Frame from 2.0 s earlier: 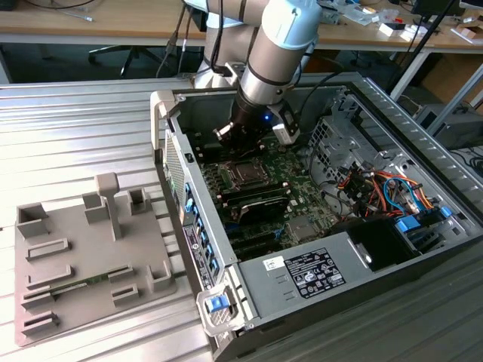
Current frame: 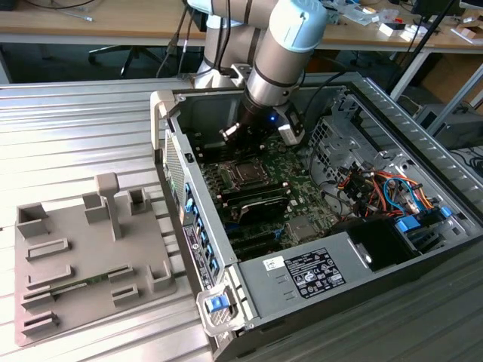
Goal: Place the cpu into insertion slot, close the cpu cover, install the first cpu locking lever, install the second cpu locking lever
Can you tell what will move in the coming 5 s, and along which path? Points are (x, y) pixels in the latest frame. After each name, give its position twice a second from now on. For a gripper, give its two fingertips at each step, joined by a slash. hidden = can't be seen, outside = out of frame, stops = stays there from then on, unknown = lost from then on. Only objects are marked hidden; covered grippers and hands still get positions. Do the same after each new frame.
gripper: (241, 154)/(241, 154) (242, 154)/(242, 154) (243, 154)/(243, 154) (245, 154)/(244, 154) (246, 154)/(246, 154) (247, 154)/(247, 154) (249, 153)/(249, 153) stops

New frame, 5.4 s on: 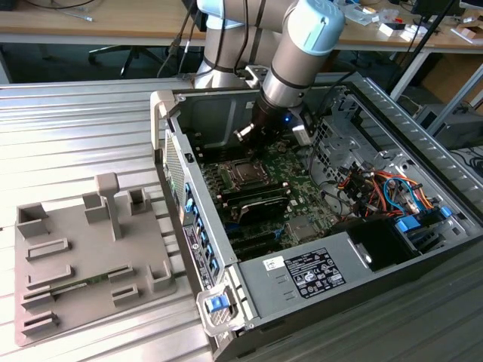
gripper: (253, 154)/(253, 154) (253, 154)/(253, 154) (254, 154)/(254, 155) (249, 151)/(249, 151) (242, 152)/(242, 152) (239, 152)/(238, 152) (237, 152)/(237, 152) stops

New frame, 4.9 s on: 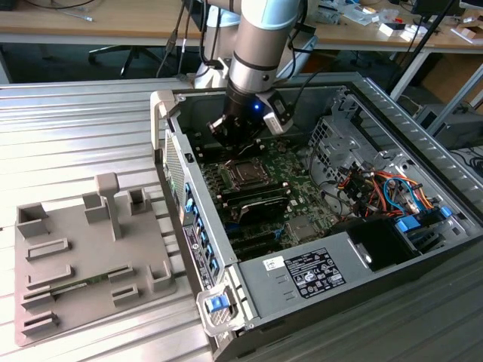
gripper: (234, 152)/(234, 152) (234, 152)/(234, 152) (235, 153)/(235, 153) (237, 153)/(236, 153) (238, 153)/(238, 153) (240, 153)/(240, 153) (242, 153)/(242, 153) (244, 153)/(244, 153) stops

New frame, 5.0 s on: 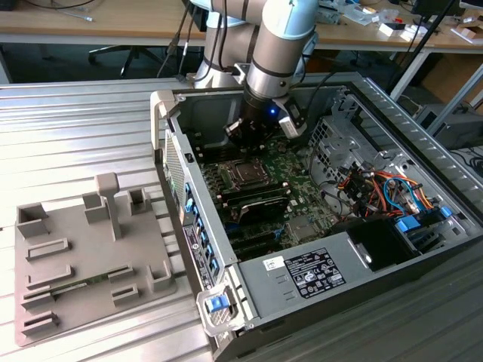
gripper: (248, 153)/(247, 153) (248, 154)/(248, 154) (248, 154)/(248, 154) (249, 154)/(249, 154) (250, 154)/(250, 154) (252, 154)/(251, 154) (253, 154)/(253, 154) (252, 152)/(252, 152) (252, 150)/(252, 150) (253, 148)/(253, 148) (258, 153)/(257, 153)

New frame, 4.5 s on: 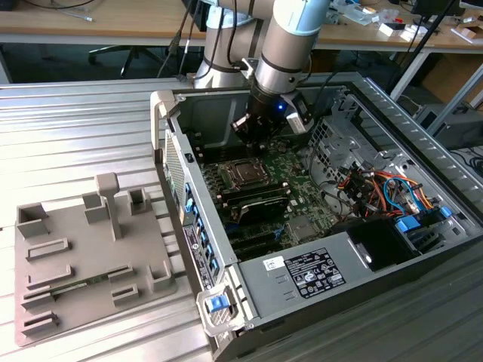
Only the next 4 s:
gripper: (253, 148)/(253, 148) (258, 153)/(257, 153) (263, 159)/(262, 159) (267, 164)/(267, 164) (270, 159)/(270, 159) stops

